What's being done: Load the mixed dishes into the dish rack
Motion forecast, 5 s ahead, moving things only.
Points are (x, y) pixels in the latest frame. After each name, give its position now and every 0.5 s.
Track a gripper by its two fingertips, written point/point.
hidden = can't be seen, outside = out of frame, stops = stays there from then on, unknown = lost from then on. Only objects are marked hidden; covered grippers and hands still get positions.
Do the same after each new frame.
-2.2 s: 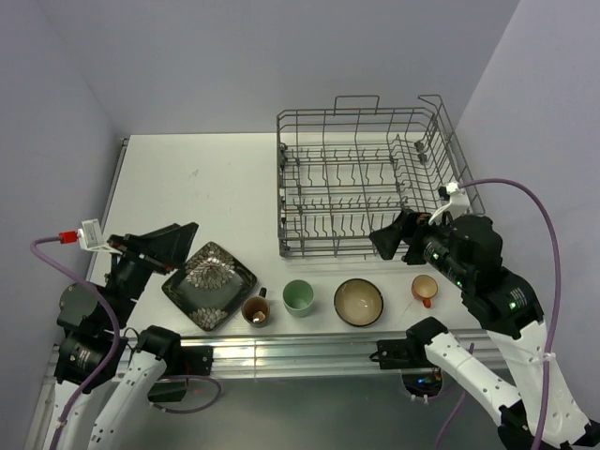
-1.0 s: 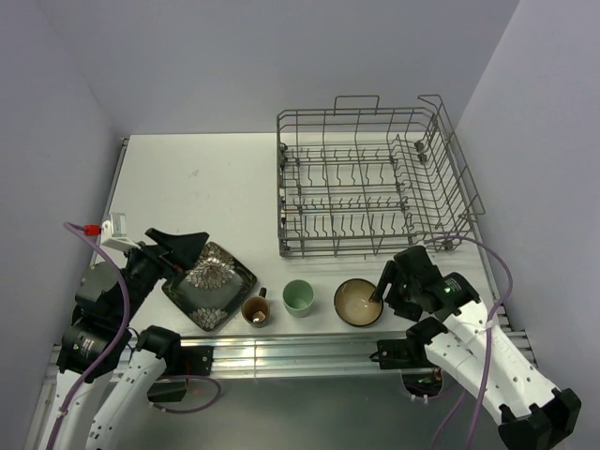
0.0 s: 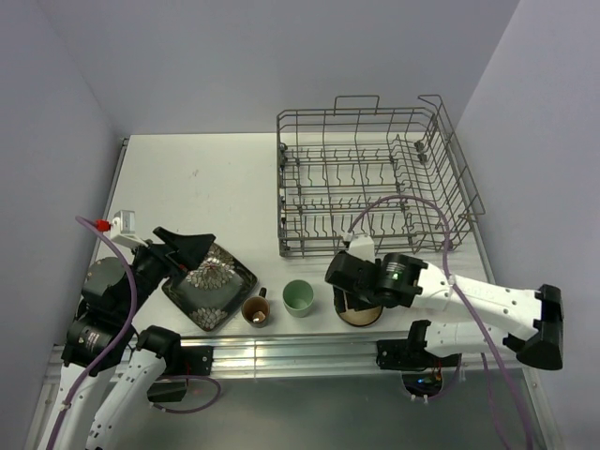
blue patterned bowl with tan interior: (358, 302) (358, 302) (358, 302) (357, 299) (348, 284) (352, 212) (361, 246) (346, 211) (328, 166) (328, 139) (347, 133)
robot's left gripper: (192, 241)/(212, 234) (193, 242)/(213, 235) (194, 243)/(214, 236) (195, 243)/(215, 237) (201, 242)/(221, 235) (208, 229)/(228, 216) (185, 254)/(201, 239) (202, 243)/(220, 227) (210, 241)/(230, 228) (211, 245)/(230, 235) (211, 248)/(231, 238)
robot's right gripper: (341, 302)/(367, 298) (336, 314)/(357, 307) (335, 314)/(347, 310) (343, 312)/(343, 312) (329, 297)/(329, 297) (328, 211)/(328, 211) (349, 249)/(349, 249) (336, 241)/(336, 241) (317, 157)/(317, 157) (325, 133)/(325, 133) (351, 124)/(351, 124)

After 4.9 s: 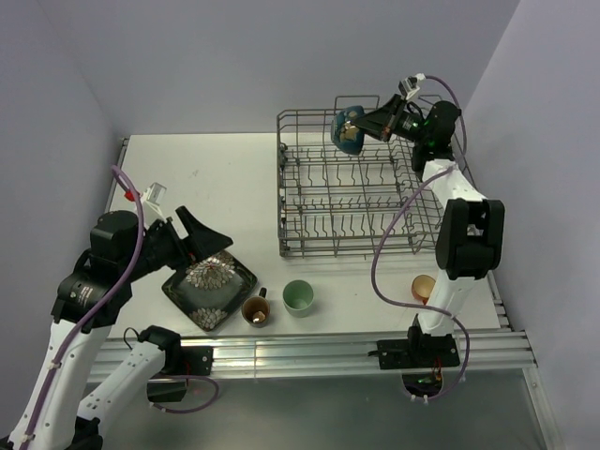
blue patterned bowl with tan interior: (348, 130) (346, 139) (346, 143) (346, 146) (350, 152) (349, 165) stops
robot's left gripper: (211, 248)/(231, 239) (212, 246)/(232, 236) (213, 246)/(232, 236) (213, 246)/(233, 236) (213, 245)/(232, 234) (214, 246)/(233, 235) (213, 252)/(234, 239) (233, 270)/(259, 262) (254, 279)/(278, 277) (272, 283)/(294, 283) (282, 287)/(291, 287)
robot's right gripper: (350, 121)/(350, 122) (347, 130)/(347, 131) (346, 134)/(346, 135) (350, 135)/(350, 136) (362, 140)/(362, 147) (361, 146)/(363, 158) (365, 136)/(373, 148) (373, 146)/(389, 156) (349, 212)/(368, 215) (364, 232)/(383, 234) (365, 236)/(384, 238)

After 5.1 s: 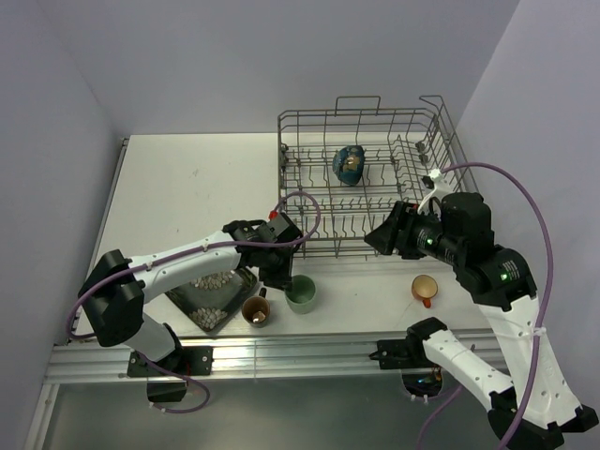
pale green cup: (301, 293) (317, 281) (342, 276) (335, 254) (326, 228) (325, 216) (325, 216) (326, 216) (326, 218) (338, 204) (376, 176)
robot's left gripper: (285, 288)/(291, 288) (303, 276)/(303, 276) (326, 268)/(326, 268) (316, 249)/(316, 249) (305, 218)/(305, 218) (305, 216)/(305, 216) (305, 217)/(305, 217) (307, 218)/(307, 218) (308, 221)/(309, 216) (270, 210)/(280, 197) (231, 239)/(255, 221)
robot's right gripper: (365, 236)/(385, 238) (362, 239)/(380, 241) (342, 242)/(351, 243) (354, 227)/(356, 226) (351, 223)/(347, 224) (353, 213)/(345, 214) (350, 211)/(342, 213) (340, 209)/(334, 212) (337, 210)/(333, 212) (349, 200)/(351, 203) (376, 165)/(397, 175)

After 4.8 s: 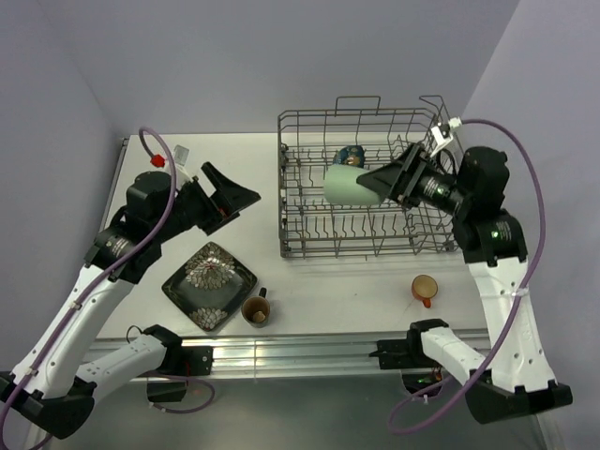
pale green cup: (352, 186) (385, 178) (397, 187) (403, 195) (401, 201) (399, 208) (398, 208) (398, 208) (398, 208) (398, 208) hidden
dark brown mug: (256, 309) (256, 309) (256, 309) (256, 309) (256, 309) (256, 309) (256, 309) (256, 309) (254, 300) (283, 260) (303, 236)
robot's left gripper: (238, 213)/(258, 195) (228, 254)/(254, 238) (226, 263)/(253, 248) (226, 265)/(253, 250) (223, 280)/(251, 266) (224, 291)/(252, 276) (224, 298)/(249, 285) (231, 313)/(252, 305) (245, 313)/(248, 312) (278, 268)/(281, 267) (305, 245)/(305, 243)
robot's right gripper: (360, 177)/(372, 184) (391, 174)/(415, 184) (402, 181)/(426, 189) (396, 180)/(419, 187) (392, 179)/(415, 186) (392, 178)/(418, 186) (390, 173)/(416, 182) (381, 180)/(409, 188) (380, 203)/(408, 209) (346, 212)/(366, 217) (329, 219)/(330, 226)

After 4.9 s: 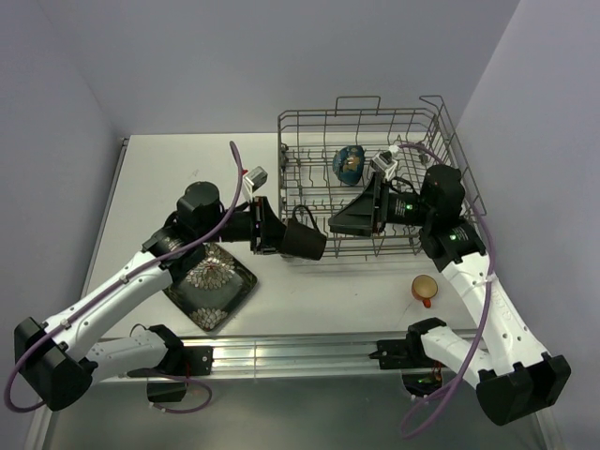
dark brown mug: (303, 238) (305, 224) (302, 213) (297, 208) (297, 207) (297, 206) (305, 206) (325, 199) (351, 182) (375, 162) (394, 152)
robot's left gripper: (304, 246)/(305, 244) (311, 233)/(311, 231) (306, 222)/(306, 220) (304, 217)/(303, 215) (304, 219)/(304, 216) (307, 228)/(304, 204) (293, 230)/(287, 205) (259, 237)/(264, 212) (243, 246)/(256, 222) (239, 253)/(256, 230) (237, 251)/(256, 229)
robot's right gripper: (329, 219)/(330, 226) (323, 218)/(320, 223) (310, 221)/(308, 223) (306, 213)/(305, 215) (301, 209)/(303, 212) (300, 208)/(301, 210) (305, 211)/(306, 212) (327, 202)/(337, 206) (351, 184)/(370, 189) (375, 156)/(397, 160) (389, 151)/(410, 154)

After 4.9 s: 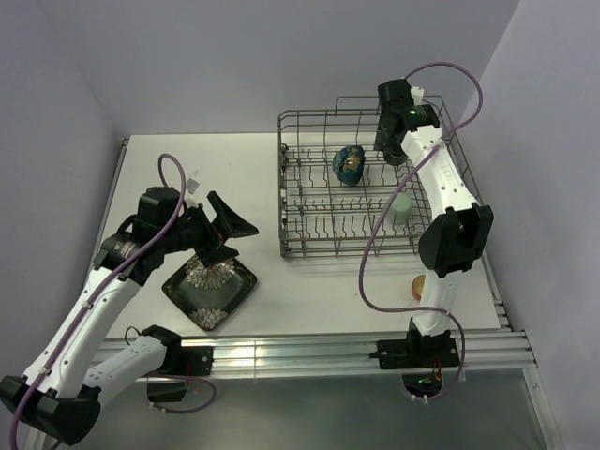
dark brown mug: (395, 151) (391, 158) (389, 165) (390, 170) stops
robot's left gripper: (237, 251)/(256, 230) (237, 251)/(256, 229) (236, 250)/(256, 228) (242, 240)/(263, 221) (264, 246)/(291, 234) (275, 247)/(303, 238) (272, 252)/(300, 249) (270, 253)/(298, 254) (269, 251)/(297, 254) (264, 250)/(292, 252) (261, 246)/(291, 248)
robot's right gripper: (388, 150)/(408, 154) (386, 159)/(405, 162) (384, 162)/(403, 165) (381, 164)/(403, 168) (383, 156)/(407, 161) (411, 175)/(436, 185) (406, 258)/(426, 274) (408, 290)/(417, 304) (420, 284)/(427, 300) (417, 292)/(424, 307) (418, 295)/(418, 297)

